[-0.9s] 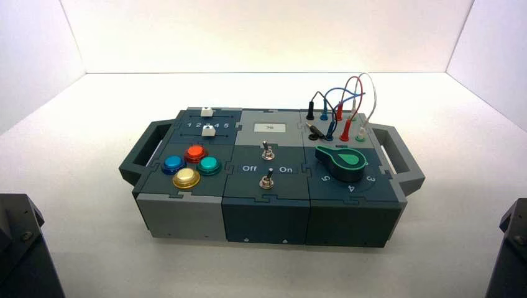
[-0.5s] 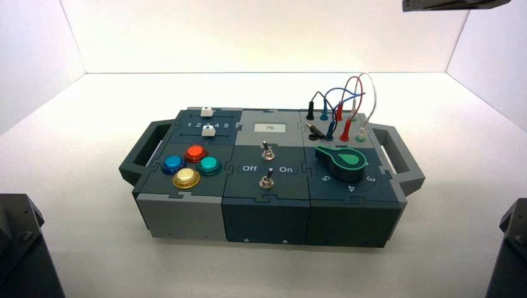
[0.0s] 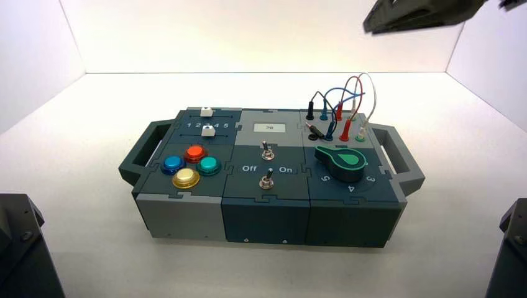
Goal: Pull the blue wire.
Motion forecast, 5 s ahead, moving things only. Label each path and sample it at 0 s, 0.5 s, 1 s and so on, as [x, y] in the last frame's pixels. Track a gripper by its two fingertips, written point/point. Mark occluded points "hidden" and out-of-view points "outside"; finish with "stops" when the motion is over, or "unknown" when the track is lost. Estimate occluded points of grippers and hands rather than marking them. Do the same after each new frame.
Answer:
robot's right gripper: [374, 15]/[391, 24] [334, 62]/[374, 86] [352, 69]/[392, 93] [348, 71]/[389, 94] [337, 82]/[378, 106] [331, 85]/[371, 107] [326, 94]/[366, 113] [323, 94]/[361, 112] [328, 92]/[354, 104] [343, 98]/[345, 99] [341, 88]/[342, 88]

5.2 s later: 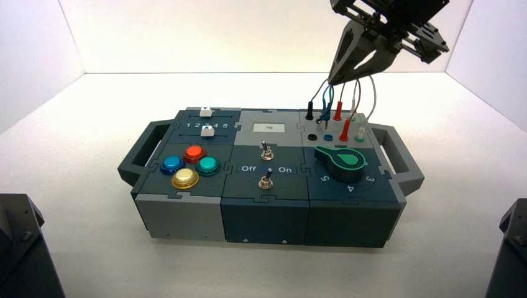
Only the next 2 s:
black wire: [320, 100] [320, 100] [322, 105] [324, 109] [326, 114]
robot's right gripper: [338, 78]/[339, 78] [337, 77]/[338, 78] [323, 71]/[350, 82] [318, 49]/[358, 67] [335, 12]/[373, 35]

